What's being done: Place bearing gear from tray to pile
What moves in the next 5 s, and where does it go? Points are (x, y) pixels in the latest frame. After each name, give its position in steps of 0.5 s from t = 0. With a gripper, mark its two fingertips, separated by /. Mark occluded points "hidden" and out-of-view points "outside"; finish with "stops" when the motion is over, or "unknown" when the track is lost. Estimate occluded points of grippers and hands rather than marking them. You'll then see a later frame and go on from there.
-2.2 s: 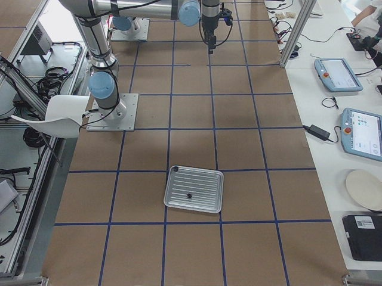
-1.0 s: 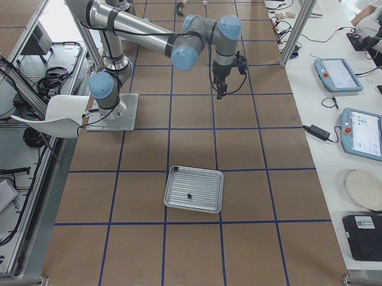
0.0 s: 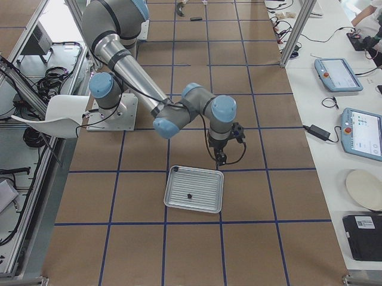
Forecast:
small black bearing gear: (189, 195) (189, 195) hidden hidden hidden (201, 185) (208, 129) (206, 95) (200, 76) (195, 56) hidden
robot's right gripper: (203, 169)/(209, 187) (191, 182)/(196, 199) (186, 188)/(192, 202) (186, 192)/(192, 202) (187, 195)/(190, 199) (193, 174)/(196, 179) (208, 109)/(210, 112) (198, 62)/(198, 65) (191, 46)/(191, 49) (197, 45)/(197, 51) (209, 60)/(212, 72)

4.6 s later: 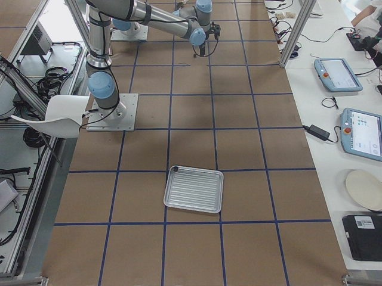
small black bearing gear: (195, 56) hidden hidden hidden (195, 56) (195, 57) (195, 57) (196, 56) (197, 55) (205, 36) hidden
robot's left gripper: outside/(203, 4) (202, 4)/(203, 12) (201, 23)/(202, 31) (199, 39)/(199, 46) (196, 48)/(196, 55) (195, 51)/(195, 58) (195, 53)/(195, 59) (195, 56)/(195, 58) (197, 52)/(197, 55) (205, 33)/(205, 35) (206, 8)/(206, 10)
robot's right gripper: (201, 47)/(201, 56) (212, 71)/(216, 82) (210, 108)/(219, 121) (189, 148)/(197, 164) (175, 165)/(180, 179) (173, 166)/(177, 179) (174, 168)/(177, 179) (174, 168)/(178, 179) stops

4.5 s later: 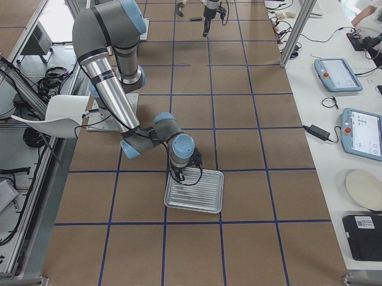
small black bearing gear: (205, 36) hidden hidden hidden hidden (200, 12) (200, 12) (200, 12) hidden hidden hidden
small black bearing gear: hidden hidden hidden hidden hidden (181, 175) (185, 163) (193, 142) (197, 116) (197, 87) (197, 64)
robot's left gripper: (205, 32)/(205, 34) (206, 8)/(206, 10) outside/(203, 1) (199, 5)/(198, 7) (198, 8)/(197, 10) (199, 4)/(197, 9) outside/(201, 5) outside/(206, 2) outside/(210, 5) (212, 4)/(212, 10) (212, 9)/(212, 15)
robot's right gripper: (175, 169)/(177, 178) (175, 171)/(177, 177) (176, 172)/(176, 176) (176, 173)/(176, 175) (176, 173)/(176, 175) (176, 171)/(177, 172) (184, 157)/(184, 158) (197, 118)/(198, 120) (196, 76)/(195, 77) (194, 59)/(193, 60) (197, 56)/(195, 60)

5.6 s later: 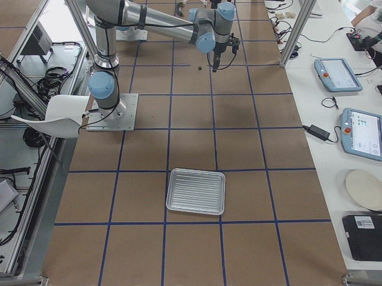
robot's left gripper: (211, 19)/(212, 25) (210, 34)/(211, 42) (208, 51)/(208, 59) (204, 59)/(204, 67) (201, 62)/(200, 70) (199, 65)/(199, 71) (199, 66)/(199, 69) (205, 51)/(205, 54) (209, 27)/(209, 28) (206, 11)/(206, 13) (201, 6)/(201, 7)
robot's right gripper: (215, 60)/(214, 71) (214, 50)/(215, 62) (212, 24)/(215, 37) (212, 37)/(215, 49) (210, 43)/(213, 55) (209, 43)/(212, 54) (209, 42)/(211, 53) stops

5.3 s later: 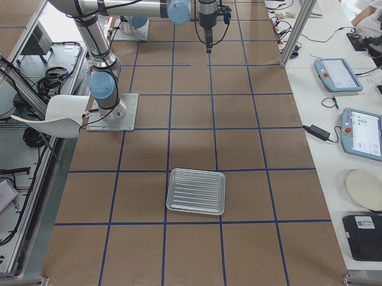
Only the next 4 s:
robot's left gripper: (201, 6)/(201, 8) (200, 8)/(200, 9) (199, 8)/(199, 9) (198, 8)/(198, 10) (200, 2)/(200, 8) outside/(206, 3) outside outside/(201, 1) outside

